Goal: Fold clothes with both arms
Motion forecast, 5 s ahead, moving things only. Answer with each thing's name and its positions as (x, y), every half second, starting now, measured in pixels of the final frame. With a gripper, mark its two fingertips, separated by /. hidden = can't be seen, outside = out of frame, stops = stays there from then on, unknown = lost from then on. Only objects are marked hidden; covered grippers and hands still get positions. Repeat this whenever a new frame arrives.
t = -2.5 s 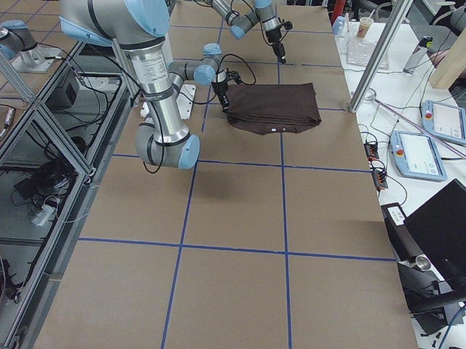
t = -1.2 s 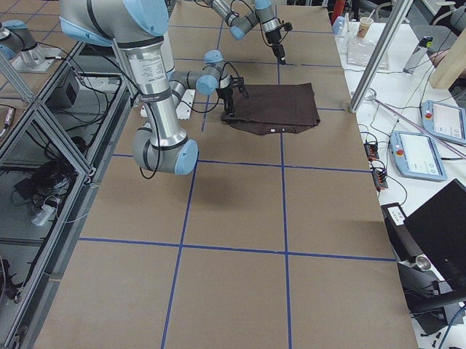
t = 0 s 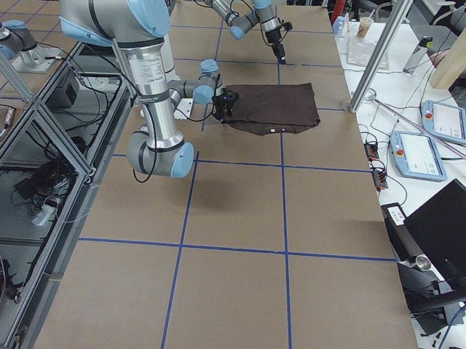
robot's left gripper: (282, 64)/(284, 65) (281, 65)/(284, 66) (281, 65)/(284, 66) (281, 64)/(284, 65) (281, 64)/(284, 65) (275, 66)/(279, 66) (255, 72)/(259, 72) (230, 81)/(234, 83) (223, 85)/(227, 87) stops

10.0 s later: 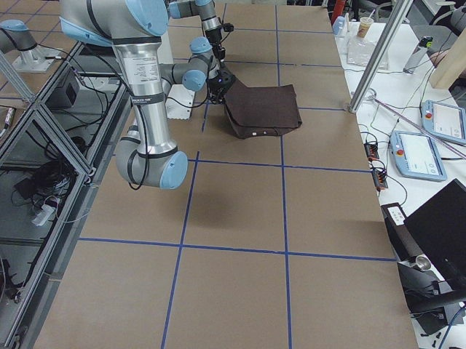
dark brown T-shirt: (260, 108) (267, 107) (273, 106) (275, 106) stops
robot's left gripper: (223, 68)/(224, 68) (250, 63)/(250, 63) (272, 66)/(272, 66) (290, 74)/(290, 75) (301, 63)/(306, 67) (288, 47)/(288, 52) (290, 13)/(286, 20) outside/(283, 3) outside outside outside
robot's right gripper: (223, 103)/(223, 103) (255, 99)/(255, 99) (278, 102)/(277, 102) (292, 110)/(292, 110) (315, 102)/(310, 112) (315, 123)/(312, 139) (324, 159)/(326, 177) (318, 173)/(320, 193) (304, 193)/(306, 216) (283, 201)/(283, 224) (265, 212)/(267, 236)

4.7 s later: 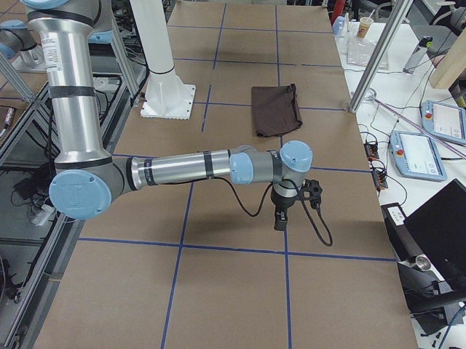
robot's left gripper: outside outside outside outside (256, 2)/(255, 7) (256, 4)/(255, 10) (258, 4)/(257, 10) (260, 5)/(258, 11) (259, 6)/(258, 11) (259, 4)/(258, 10) outside/(261, 4)
robot's right gripper: (276, 205)/(277, 228) (262, 213)/(264, 237) (263, 212)/(264, 236) (266, 210)/(267, 233) (263, 218)/(263, 241) (263, 217)/(264, 241) (264, 214)/(265, 238) stops

